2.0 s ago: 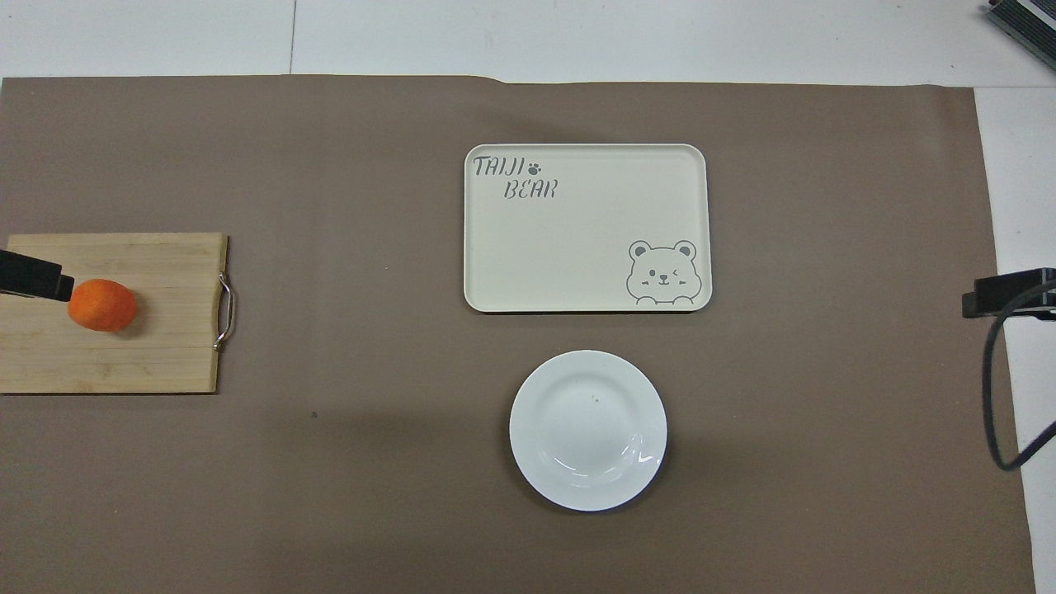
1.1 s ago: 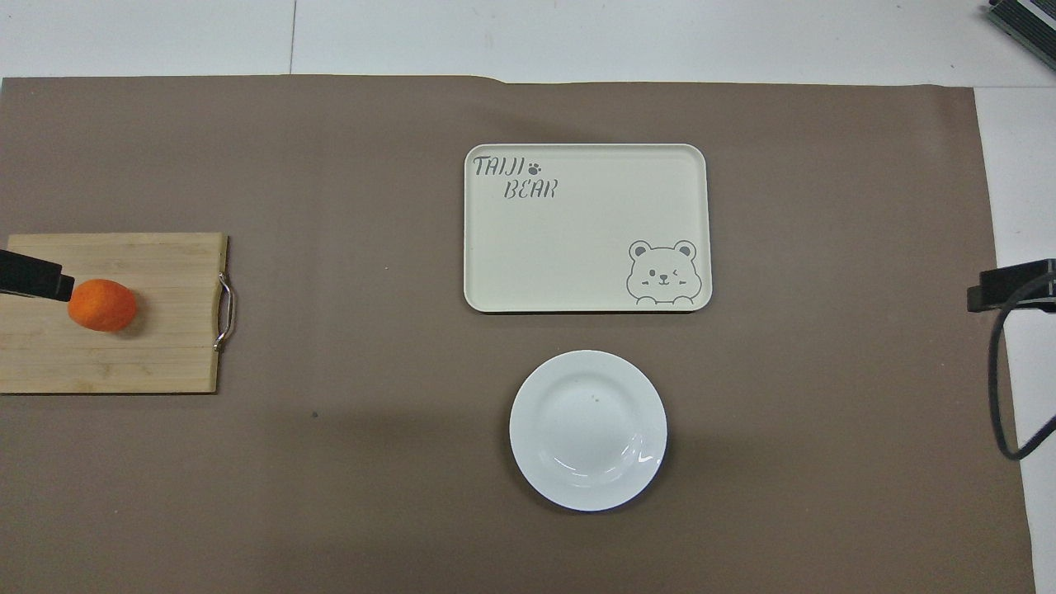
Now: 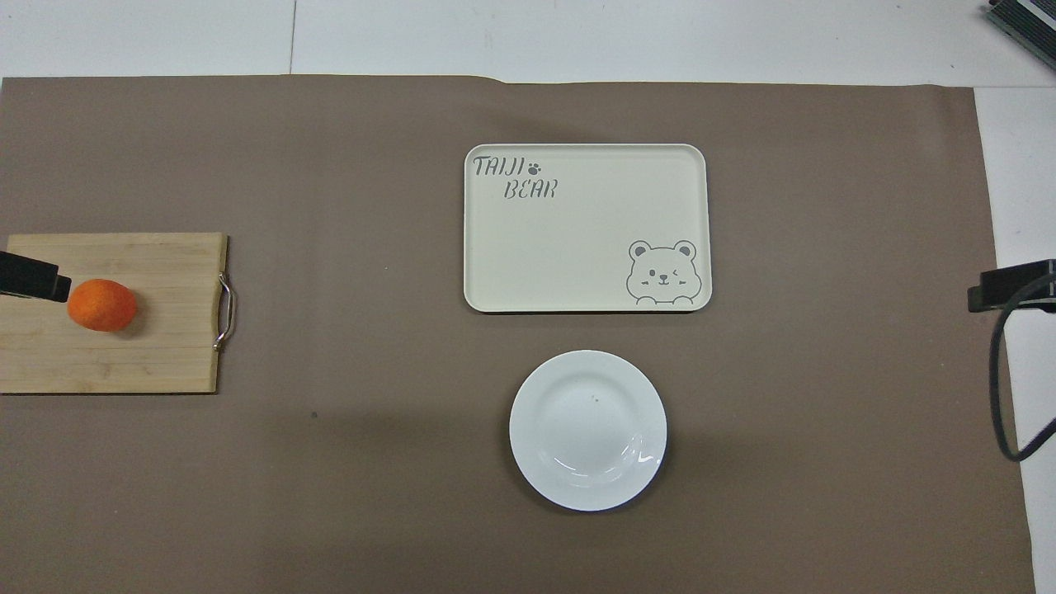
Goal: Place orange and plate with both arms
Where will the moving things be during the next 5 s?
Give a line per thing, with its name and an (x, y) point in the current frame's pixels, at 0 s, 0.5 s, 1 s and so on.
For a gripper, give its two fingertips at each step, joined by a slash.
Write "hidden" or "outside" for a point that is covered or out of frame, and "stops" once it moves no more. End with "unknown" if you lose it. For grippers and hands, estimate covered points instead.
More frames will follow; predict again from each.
orange: (102, 305) (102, 305) (102, 305) (102, 305) (102, 305) (102, 305) (102, 305) (102, 305) (101, 303) (124, 286) (219, 278)
left gripper: (69, 290)/(58, 280) (67, 289)/(55, 279) (43, 275)/(28, 267) (46, 271)/(31, 263) (59, 272)/(46, 267) (78, 282)/(68, 279) (96, 288)/(89, 284) (128, 292)/(124, 287) (135, 302)/(135, 298) (159, 288)/(159, 284) (258, 283)/(256, 278)

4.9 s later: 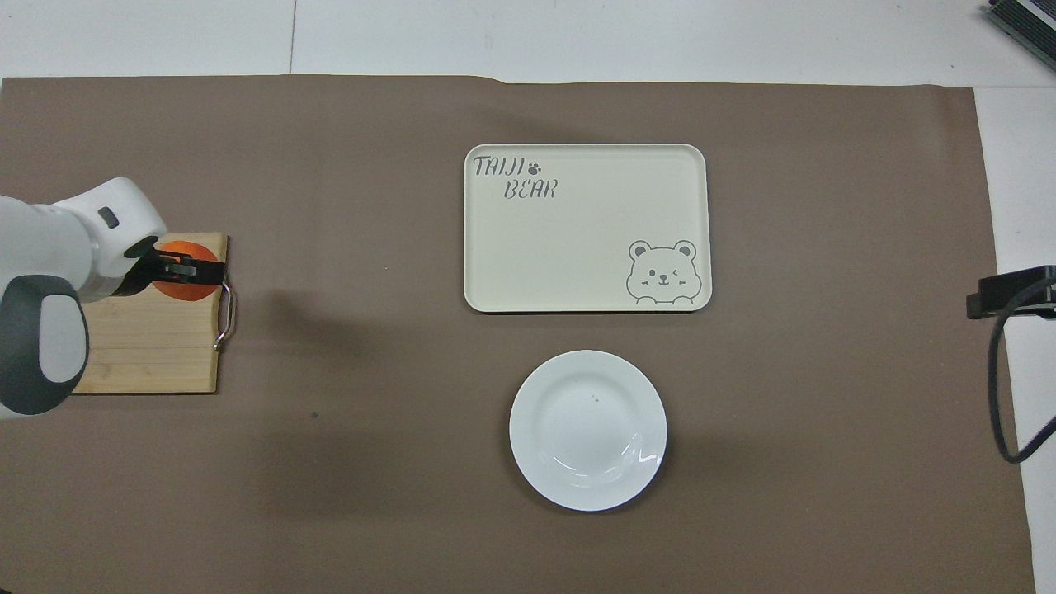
orange: (186, 271) (351, 306) (434, 323) hidden hidden (587, 419) stops
left gripper: (224, 276)/(223, 271) (393, 312)/(393, 307) (534, 370)/(536, 365) (616, 428)/(620, 424) (624, 434)/(630, 431) (561, 385)/(555, 383) (389, 314)/(386, 310) (286, 279)/(285, 274) (92, 279)/(77, 268) (63, 279)/(46, 267) (66, 273)/(51, 261)
right gripper: (967, 307)/(980, 295) (968, 309)/(980, 298) (969, 311)/(980, 299) (965, 317)/(978, 306) (954, 329)/(971, 318) (862, 365)/(883, 356) (772, 397)/(791, 394) (726, 414)/(743, 414) (673, 445)/(693, 445) (663, 449)/(685, 449) (636, 459)/(634, 461)

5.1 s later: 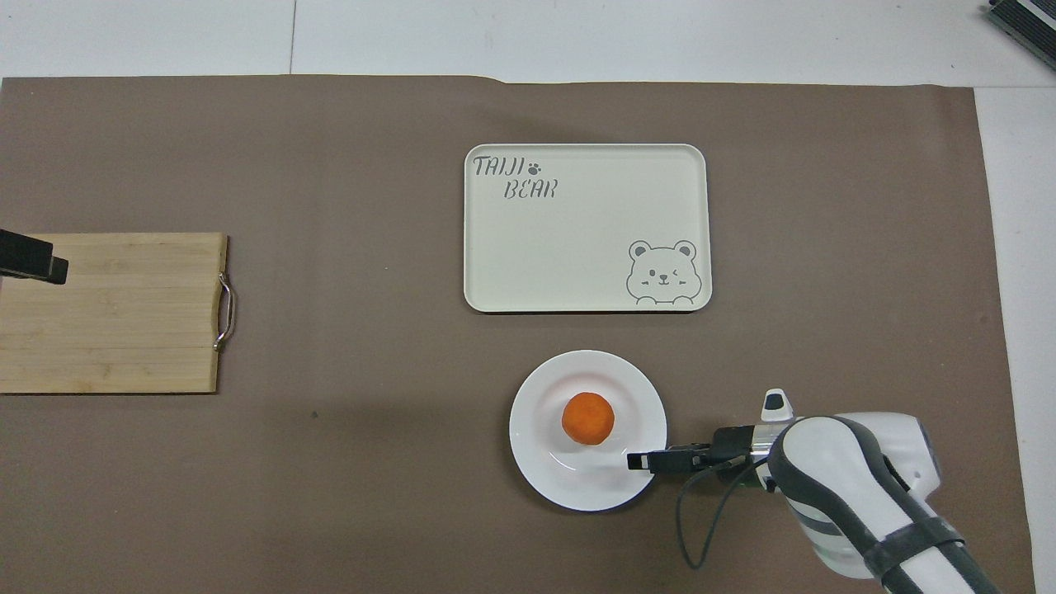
orange: (587, 419) (583, 419) (570, 419) (559, 401) (549, 356) (569, 245) (582, 179) (575, 192) (573, 215) (574, 229) (577, 232)
white round plate: (587, 431) (584, 430) (575, 427) (564, 411) (556, 367) (573, 258) (585, 192) (580, 205) (578, 227) (579, 242) (579, 244)
right gripper: (634, 460)/(629, 462) (634, 458)/(630, 458) (633, 452)/(630, 452) (622, 438)/(619, 436) (613, 398)/(610, 396) (628, 297)/(625, 295) (637, 233)/(634, 232) (628, 244)/(625, 241) (626, 262)/(623, 259) (629, 275)/(625, 273) (644, 256)/(657, 246)

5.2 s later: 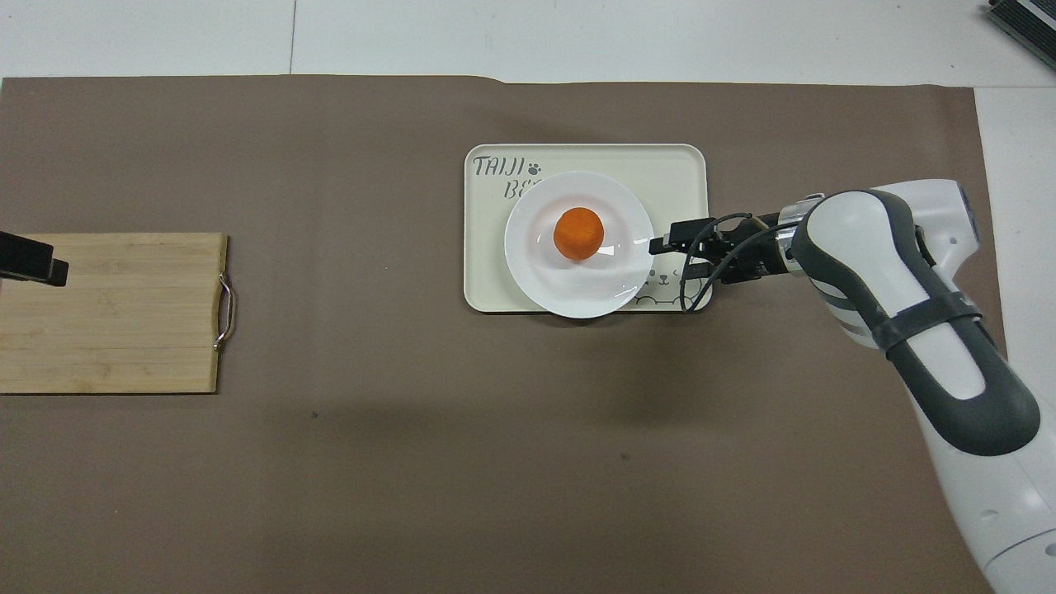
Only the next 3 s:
right gripper: (650, 248)/(670, 234) (724, 245)/(733, 236) (829, 259)/(836, 249) (917, 277)/(929, 266) (949, 287)/(963, 276) (972, 297)/(986, 287) (983, 307)/(1000, 297)

